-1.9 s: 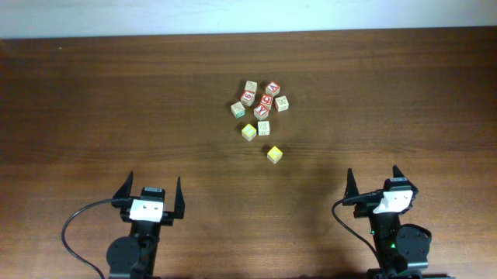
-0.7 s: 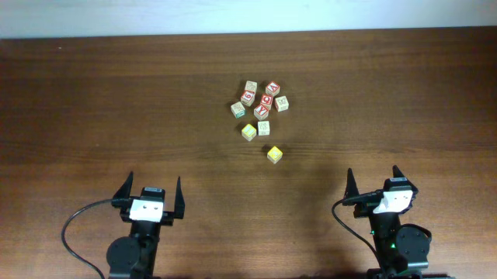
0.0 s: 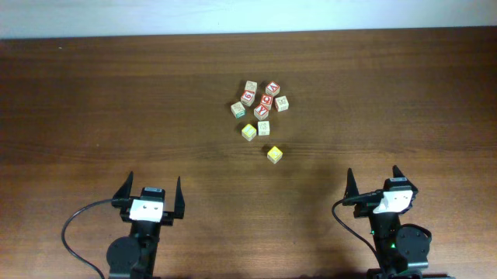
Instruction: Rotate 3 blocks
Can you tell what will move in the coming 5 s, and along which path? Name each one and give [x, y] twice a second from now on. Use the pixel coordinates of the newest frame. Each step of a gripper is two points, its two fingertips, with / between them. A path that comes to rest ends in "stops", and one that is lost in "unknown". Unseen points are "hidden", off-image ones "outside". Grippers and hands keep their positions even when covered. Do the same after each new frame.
white wooden letter block: [263, 128] [263, 128] [263, 128] [263, 128] [263, 128] [263, 128] [267, 131] [282, 149] [304, 176] stops
yellow wooden letter block: [275, 154] [275, 154] [275, 154] [275, 154] [275, 154] [275, 154] [275, 154] [275, 154] [275, 154] [275, 158] [281, 174]
robot's left gripper: [134, 173]/[177, 178] [134, 173]/[177, 178] [134, 173]/[177, 178] [135, 172]/[178, 178] [123, 137]/[172, 147] [165, 104]/[201, 113] [118, 119]/[158, 109] stops
robot's right gripper: [350, 170]/[391, 167] [350, 170]/[391, 167] [350, 170]/[391, 167] [348, 171]/[389, 166] [361, 133]/[409, 122] [281, 92]/[309, 84] [259, 123]/[270, 123] [274, 163]/[280, 162] [297, 170]/[311, 170] [267, 144]/[285, 149] [285, 168]/[295, 168]

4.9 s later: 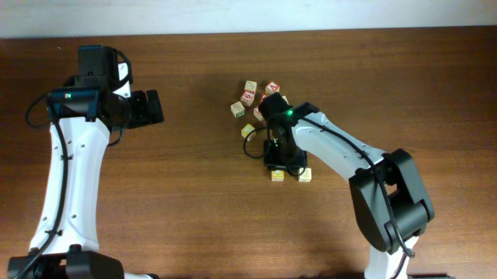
yellow wooden letter block: [277, 174] [294, 171] [294, 171] [294, 171] [294, 171] [294, 171] [294, 172] [288, 173] [279, 174] stops
yellow wooden letter block: [248, 132] [248, 132] [251, 141] [258, 148] [265, 155] [266, 166] [267, 174] [266, 175] [265, 175] stops
robot's right gripper: [272, 167]/[281, 167] [266, 125]/[285, 126] [244, 134]/[257, 136] [257, 176]/[270, 175] [258, 153]/[270, 147] [257, 169]/[274, 167] [287, 164]/[302, 164] [279, 171]/[288, 170] [273, 172]/[283, 170] [294, 159]/[308, 159] [308, 167]/[323, 171]

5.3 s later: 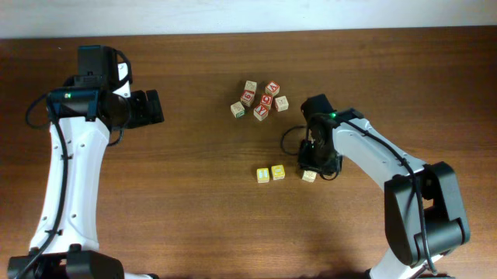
white wooden letter block: [309, 174] [299, 173] [299, 173] [291, 172] stops
robot's right gripper: [306, 167]/[317, 170] [294, 159]/[309, 158] [292, 172]/[307, 164] [289, 169]/[297, 167] [283, 172]/[298, 167] [275, 160]/[275, 160] [276, 162]/[276, 162] [272, 162]/[272, 162] [268, 165]/[269, 165] [287, 157]/[290, 157] [304, 137]/[306, 137]

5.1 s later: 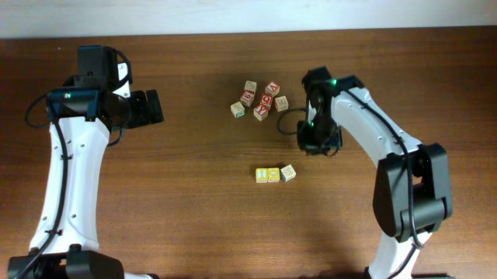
white wooden letter block: [288, 173] [283, 174] [281, 174] [281, 174] [282, 174] [284, 174] [285, 174] [285, 174] [285, 174] [279, 173] [273, 173]
yellow wooden letter block: [273, 175] [270, 175] [269, 175] [269, 175] [270, 175] [272, 175] [273, 175] [273, 175] [273, 175] [268, 175] [262, 176]
yellow wooden letter block: [262, 175] [258, 176] [257, 177] [257, 177] [258, 177] [260, 177] [262, 177] [262, 177] [262, 177] [256, 178] [251, 179]
robot's left gripper: [117, 119]/[158, 109] [117, 119]/[158, 109] [117, 119]/[158, 109] [231, 163]/[231, 163] [247, 175]/[247, 175] [250, 176]/[250, 176] [254, 175]/[254, 175] [255, 176]/[255, 176] [254, 176]/[254, 176] [251, 176]/[251, 176] [242, 173]/[242, 173]
robot's right gripper: [308, 154]/[311, 154] [290, 172]/[292, 172] [321, 152]/[325, 152] [309, 159]/[310, 159] [301, 161]/[302, 161] [304, 161]/[304, 161] [302, 164]/[302, 164] [300, 167]/[300, 167] [291, 170]/[291, 170] [288, 171]/[288, 171] [278, 174]/[278, 174]

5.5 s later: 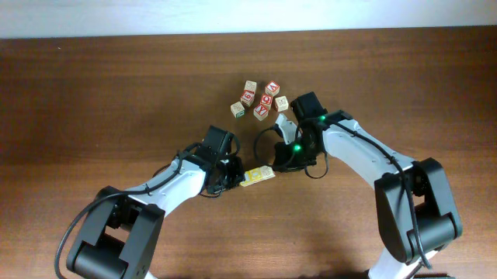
yellow wooden letter block: [245, 179] [256, 181] stops
robot's left gripper: [240, 178]/[240, 178] [243, 178]/[243, 178] [248, 178]/[248, 178] [247, 177]/[247, 177] [247, 177]/[247, 177] [200, 153]/[202, 152] [137, 144]/[171, 130] [136, 144]/[171, 130] [123, 159]/[163, 153] [122, 175]/[166, 176] [122, 175]/[166, 176]
robot's right gripper: [272, 169]/[272, 169] [248, 176]/[248, 176] [264, 154]/[264, 154] [264, 164]/[264, 164] [267, 168]/[267, 168] [292, 141]/[301, 140] [386, 184]/[441, 176] [343, 173]/[383, 165] stops

